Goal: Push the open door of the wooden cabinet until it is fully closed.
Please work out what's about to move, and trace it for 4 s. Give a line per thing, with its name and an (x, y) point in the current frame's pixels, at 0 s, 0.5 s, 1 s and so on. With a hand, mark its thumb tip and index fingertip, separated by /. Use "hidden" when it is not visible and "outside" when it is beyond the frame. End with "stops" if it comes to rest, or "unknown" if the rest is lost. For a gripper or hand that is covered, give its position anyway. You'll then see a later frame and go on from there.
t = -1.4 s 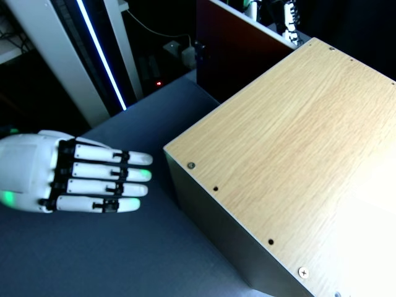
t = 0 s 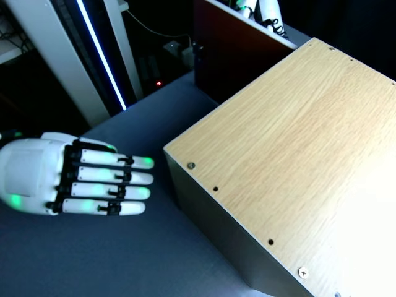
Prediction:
reddish-brown cabinet door: (241, 68) (234, 73) (224, 83) (220, 91) (218, 99) (222, 117) hidden hidden hidden
right robot hand: (241, 20)/(280, 50) (235, 25)/(271, 53) (227, 35)/(261, 58) (224, 42)/(257, 63) (221, 47)/(255, 68) (220, 56)/(253, 77) (222, 61)/(253, 84) (232, 44)/(266, 75) (245, 15)/(285, 59)

